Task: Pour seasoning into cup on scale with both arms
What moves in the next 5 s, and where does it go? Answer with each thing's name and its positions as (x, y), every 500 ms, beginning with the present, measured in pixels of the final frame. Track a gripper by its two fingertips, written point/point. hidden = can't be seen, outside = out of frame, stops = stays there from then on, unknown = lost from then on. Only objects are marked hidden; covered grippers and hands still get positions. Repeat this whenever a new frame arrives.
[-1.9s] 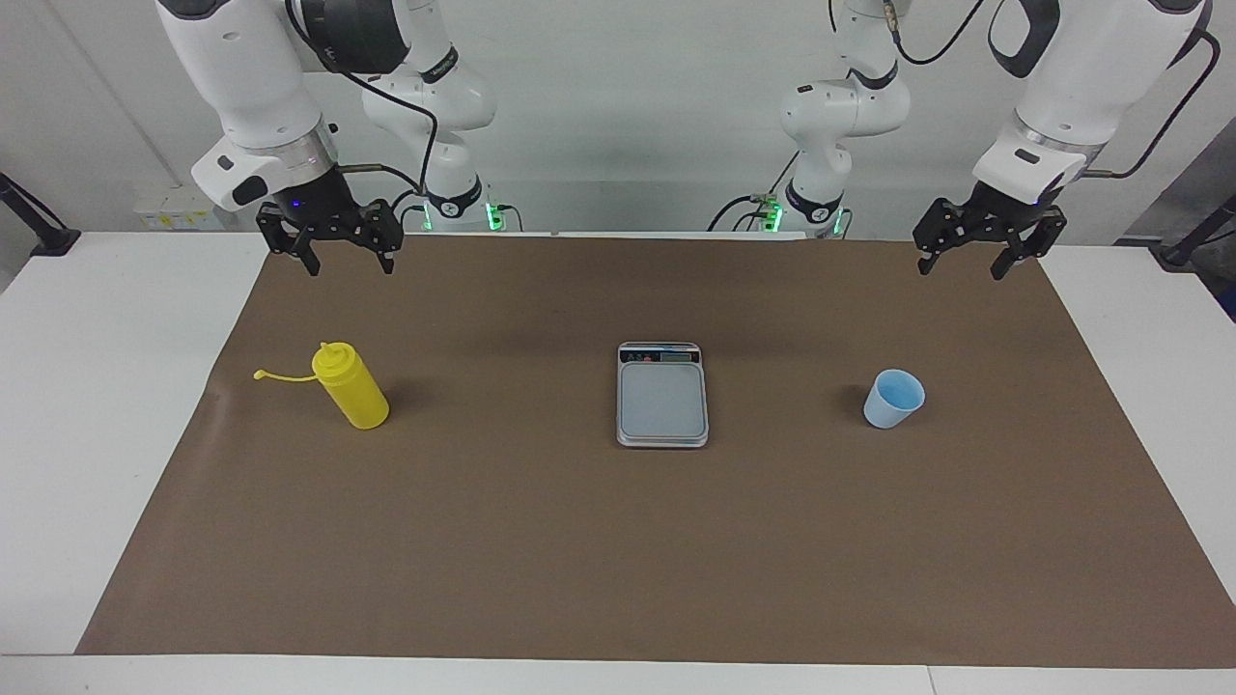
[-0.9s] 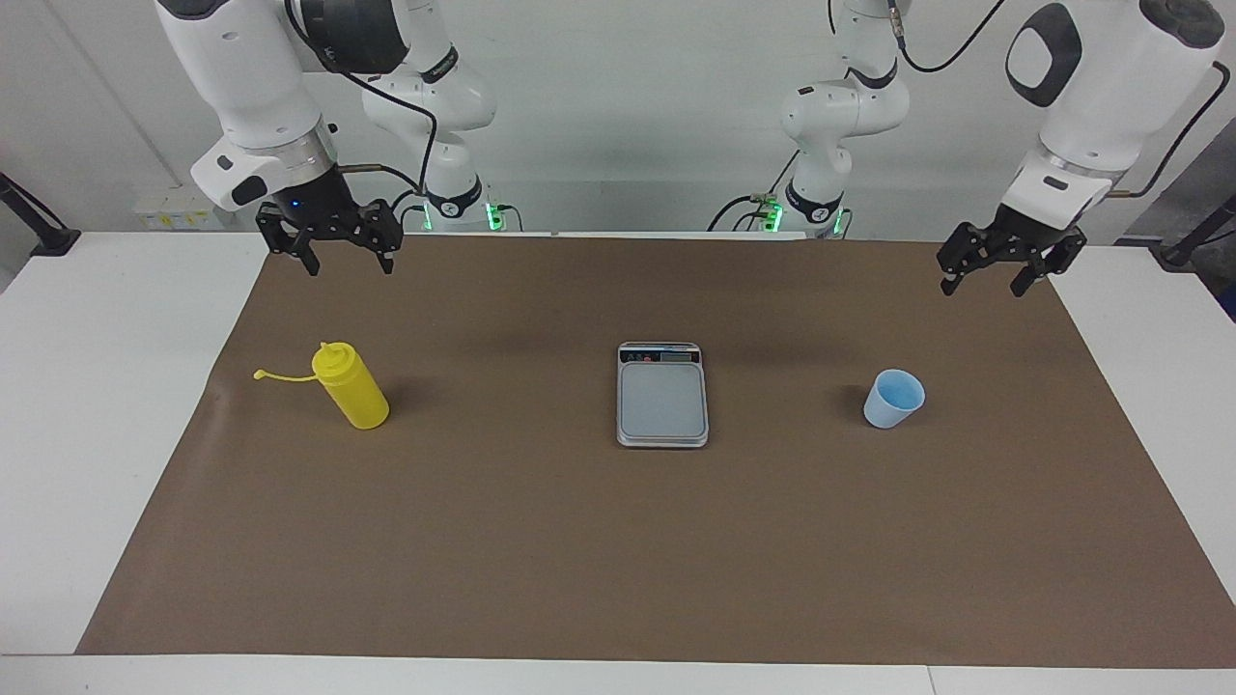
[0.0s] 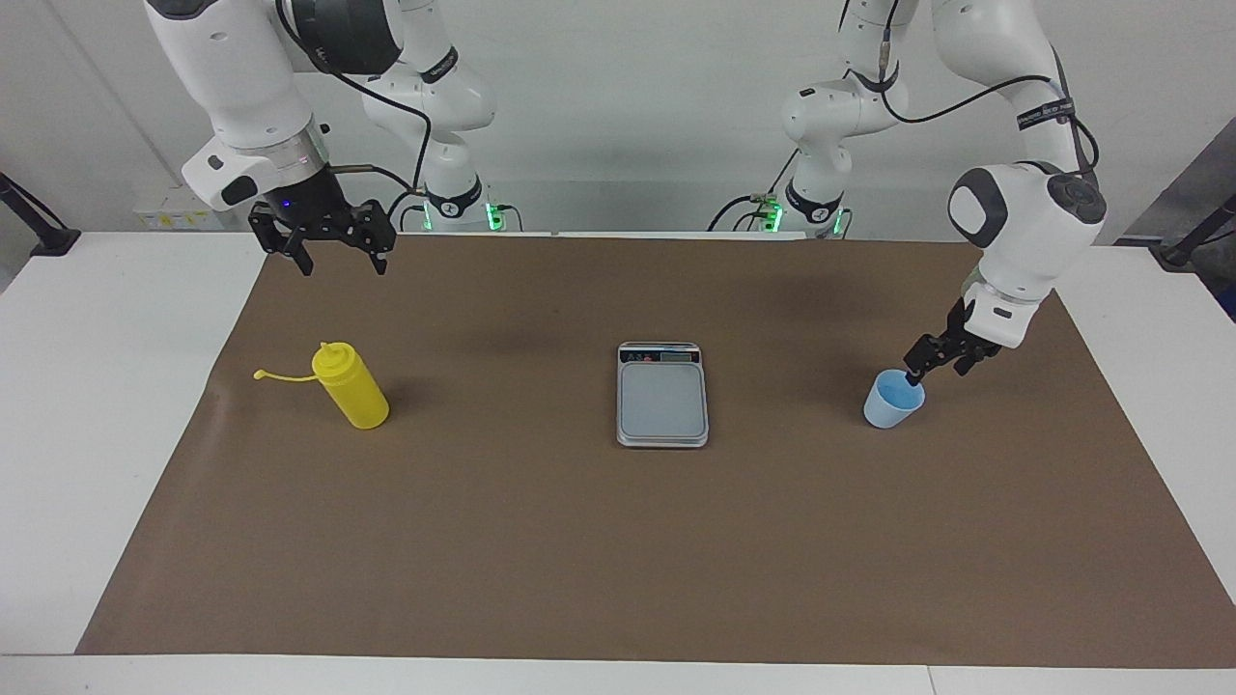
blue plastic cup: (894, 398) (894, 398) (894, 398) (900, 396) (868, 376) (758, 354) (693, 353) (667, 368) (661, 374) stops
robot's left gripper: (916, 382)/(961, 371) (902, 395)/(943, 382) (896, 405)/(919, 397) (914, 400)/(916, 400) (895, 376)/(897, 376) (773, 359)/(775, 359) (710, 357)/(712, 357) (686, 374)/(687, 374) (677, 379)/(679, 379) (680, 385)/(681, 385) (665, 385)/(697, 384)
robot's right gripper: (311, 270)/(379, 269) (311, 270)/(379, 269) (311, 270)/(379, 269) (311, 270)/(379, 269) (311, 270)/(379, 269) (311, 270)/(379, 269) (310, 270)/(378, 269) (309, 269)/(376, 270) (307, 276)/(360, 286) (246, 305)/(291, 336) (163, 325)/(197, 367)

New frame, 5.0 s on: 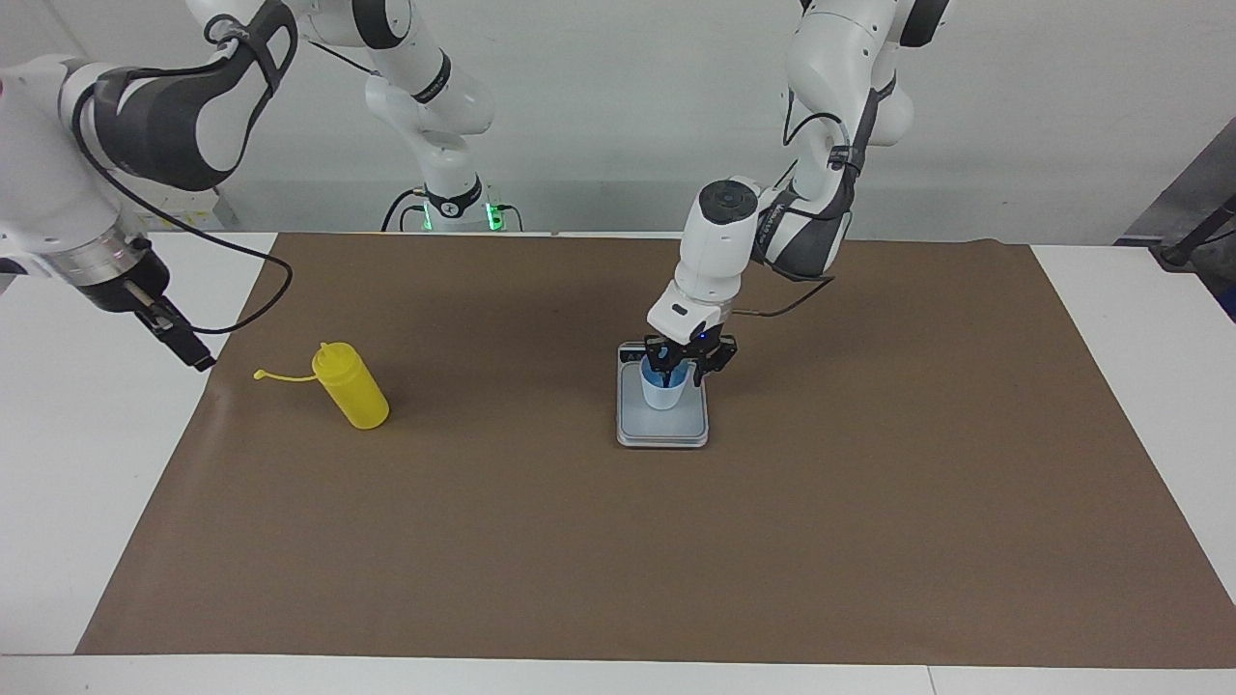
yellow squeeze bottle: (352, 386) (352, 386) (352, 386) (352, 386) (352, 386) (357, 386) (359, 384) (372, 384) (405, 404) (493, 419) (558, 421)
robot's left gripper: (666, 385)/(695, 384) (716, 378)/(772, 373) (808, 351)/(869, 350) (873, 323)/(938, 326) (917, 280)/(986, 284) (936, 263)/(1005, 266) (931, 259)/(1001, 264) (931, 258)/(999, 263) (939, 269)/(1007, 274) stops
robot's right gripper: (167, 324)/(202, 365) (164, 353)/(183, 395) (204, 380)/(210, 423) (268, 385)/(260, 434) (320, 376)/(304, 426) (351, 374)/(334, 423) (366, 368)/(351, 414) (387, 376)/(379, 405) (418, 397)/(410, 424) (499, 415)/(495, 441) (558, 419)/(557, 443)

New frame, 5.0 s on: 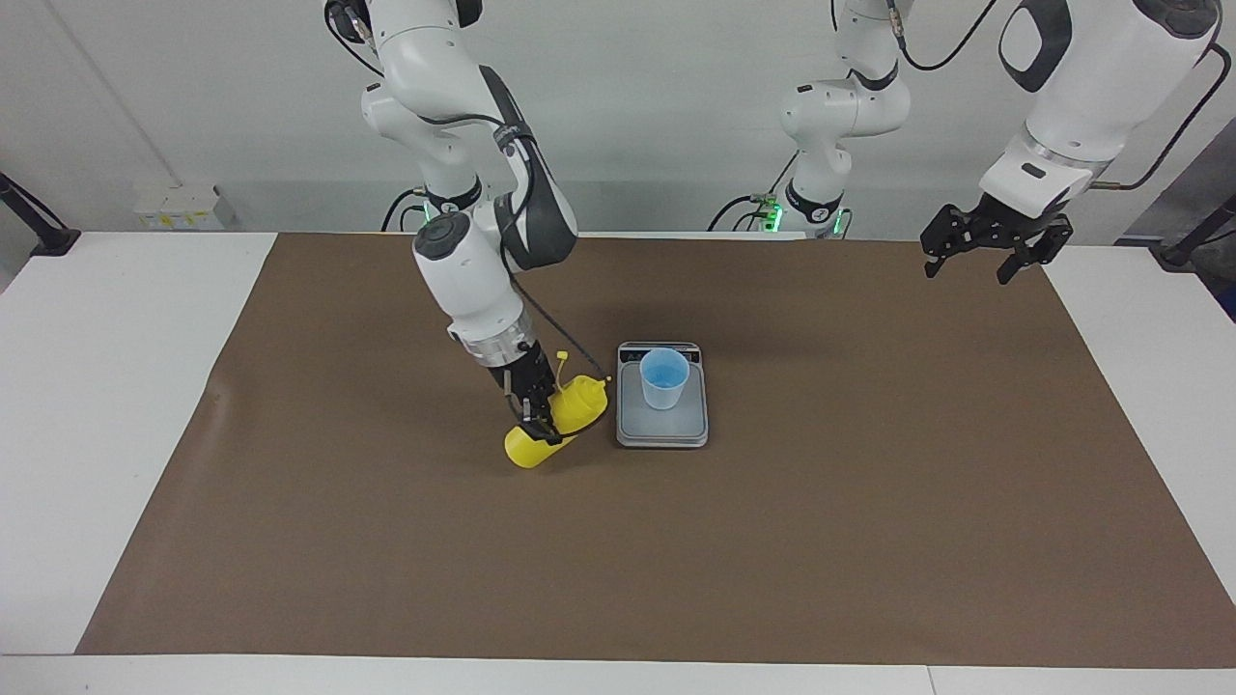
yellow squeeze bottle: (556, 421) (576, 419) (578, 419) (588, 417) (598, 415) (603, 417) (602, 418) (588, 410) (549, 404) (505, 408) (464, 404)
robot's right gripper: (555, 419)/(554, 443) (570, 417)/(576, 438) (569, 417)/(584, 435) (571, 420)/(594, 434) (592, 414)/(621, 424) (592, 421)/(622, 429) (593, 421)/(621, 430) (583, 410)/(601, 423) (544, 402)/(547, 422) (510, 402)/(505, 428) (466, 404)/(458, 431)

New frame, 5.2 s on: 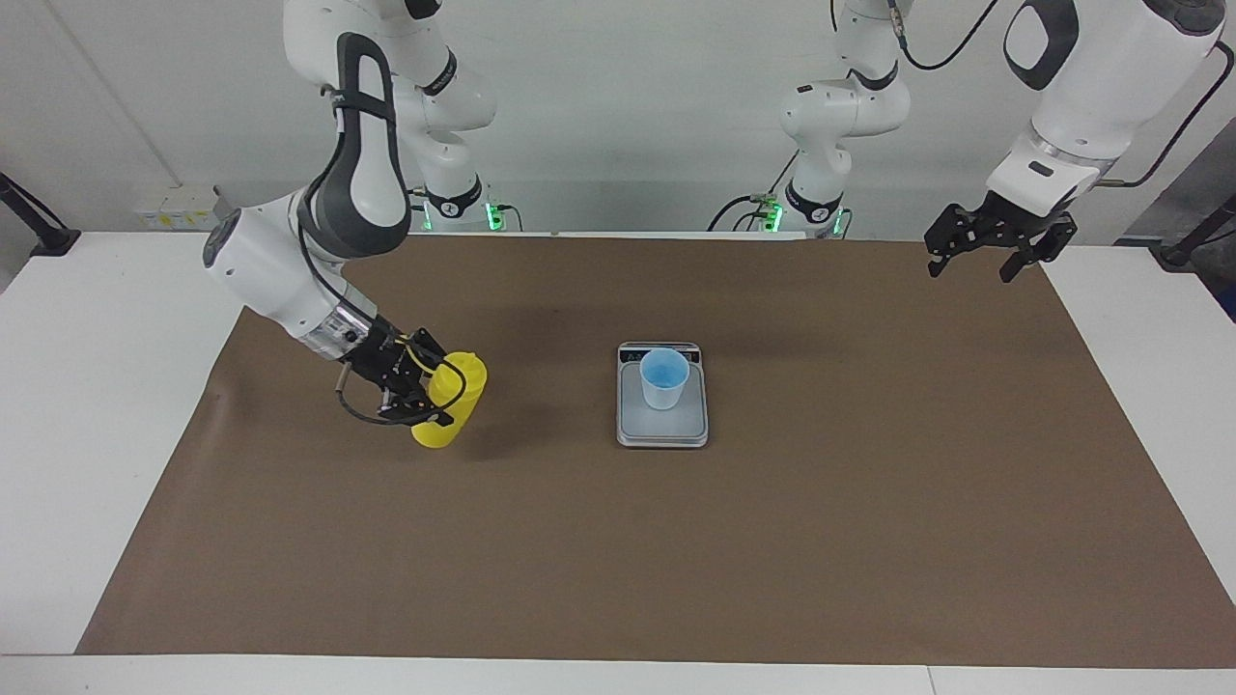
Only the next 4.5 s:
yellow squeeze bottle: (448, 400) (414, 383) (411, 385) (413, 391) stops
robot's right gripper: (456, 394)/(448, 421) (421, 378)/(415, 404) (425, 378)/(419, 402) (416, 369)/(404, 412) (367, 379)/(353, 420) (293, 368)/(299, 404) (278, 330)/(313, 357) (343, 297)/(401, 308) (305, 273)/(371, 281) (293, 268)/(363, 276)

